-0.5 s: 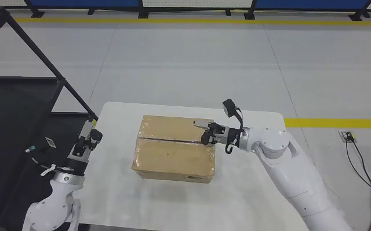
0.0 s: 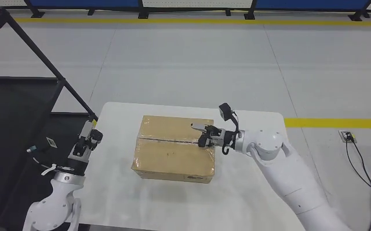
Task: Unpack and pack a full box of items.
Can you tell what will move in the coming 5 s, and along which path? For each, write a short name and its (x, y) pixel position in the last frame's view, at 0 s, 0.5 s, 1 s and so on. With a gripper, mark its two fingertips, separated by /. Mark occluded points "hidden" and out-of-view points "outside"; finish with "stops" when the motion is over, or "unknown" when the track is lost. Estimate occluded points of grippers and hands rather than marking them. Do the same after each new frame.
robot's left gripper: (95, 131)/(90, 121) (86, 136)/(77, 126) (93, 147)/(83, 139) (93, 150)/(82, 141) (95, 150)/(85, 140) (97, 150)/(88, 141) (108, 149)/(103, 140) (113, 150)/(109, 141) (116, 150)/(113, 141) (119, 149)/(117, 140) (119, 148)/(117, 139)
robot's right gripper: (192, 124)/(200, 141) (177, 124)/(187, 141) (156, 125)/(170, 141) (135, 125)/(152, 141) (125, 128)/(143, 143) (127, 129)/(146, 143) (145, 127)/(160, 140) (162, 131)/(176, 143) (186, 124)/(199, 141) (202, 125)/(212, 142) (210, 119)/(216, 135)

